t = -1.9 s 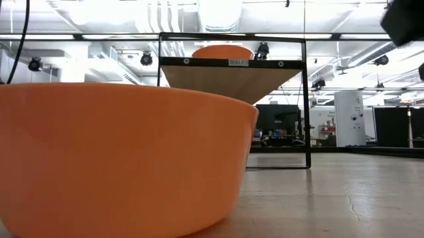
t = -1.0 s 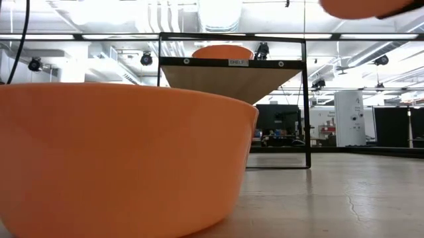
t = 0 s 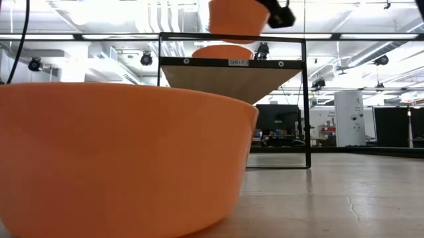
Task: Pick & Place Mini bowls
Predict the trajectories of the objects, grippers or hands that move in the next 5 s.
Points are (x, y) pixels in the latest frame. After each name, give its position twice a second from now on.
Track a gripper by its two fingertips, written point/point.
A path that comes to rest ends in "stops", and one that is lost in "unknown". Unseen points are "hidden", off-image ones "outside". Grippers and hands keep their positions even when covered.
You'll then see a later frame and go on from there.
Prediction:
orange mini bowl: (238, 17) (231, 32) (224, 45) (224, 51) (222, 58) stops
robot's right gripper: (254, 32)/(254, 32) (242, 47)/(242, 47) (239, 52)/(239, 52) (240, 56)/(240, 56) (235, 52)/(239, 56) (228, 36)/(230, 38) (225, 42)/(225, 42) (226, 53)/(226, 53) (224, 24)/(224, 24) (247, 8)/(247, 8) outside

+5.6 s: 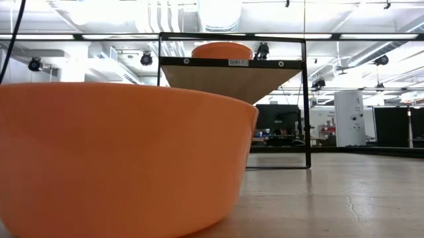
orange mini bowl: (117, 159) (117, 159) (117, 159) (120, 153) (138, 145) (157, 151) (164, 97) (182, 29) (202, 4) (215, 21) (219, 41)
robot's left gripper: outside outside (55, 34)/(26, 33) (51, 71)/(20, 74) (71, 100)/(42, 106) (57, 111)/(56, 111) (70, 43)/(70, 43) outside outside (200, 6)/(200, 6) (210, 8)/(210, 8)

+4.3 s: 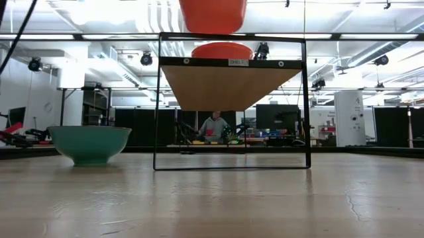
orange mini bowl: (213, 9) (218, 38) (220, 46) (221, 47) (221, 49) (221, 50) (221, 54) stops
robot's left gripper: outside (207, 15)/(207, 15) (207, 26)/(207, 26) (209, 25)/(209, 25) (210, 23)/(207, 21) (212, 24)/(209, 22) (207, 15)/(205, 14) (159, 18)/(159, 14) (127, 58)/(129, 54) (109, 103)/(110, 100) (98, 124)/(98, 122)

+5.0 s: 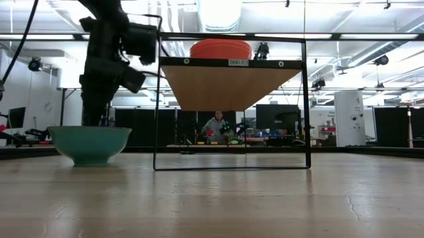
teal ceramic bowl: (89, 144) (89, 144) (89, 143) (101, 115) (134, 53) (172, 29) hidden hidden hidden hidden hidden
robot's left gripper: (98, 124)/(98, 122) (90, 136)/(90, 133) (96, 134)/(96, 134) (94, 111)/(94, 111) (116, 58)/(116, 58) (157, 28)/(157, 28) (186, 45)/(186, 45) (202, 58)/(202, 58) (198, 63)/(198, 63) (195, 65)/(195, 65) (198, 68)/(198, 68)

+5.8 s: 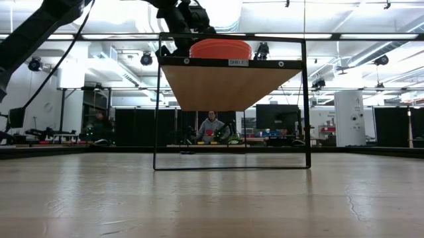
robot's left gripper: (197, 72)/(199, 71) (192, 67)/(199, 63) (201, 62)/(207, 57) (203, 66)/(209, 61) (206, 49)/(206, 48) outside outside outside (115, 5)/(115, 5) (105, 20)/(105, 20) (101, 11)/(101, 11)
robot's right gripper: outside outside outside outside outside outside outside (313, 1)/(313, 1) (332, 15)/(332, 15) (346, 29)/(346, 29) (350, 34)/(350, 34)

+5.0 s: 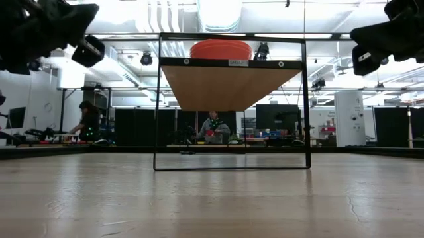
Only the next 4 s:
robot's left gripper: (101, 11)/(101, 11) (98, 26)/(98, 26) (101, 34)/(101, 34) (104, 49)/(104, 49) stops
robot's right gripper: (350, 34)/(350, 34) (354, 45)/(354, 45) (350, 49)/(350, 49) stops

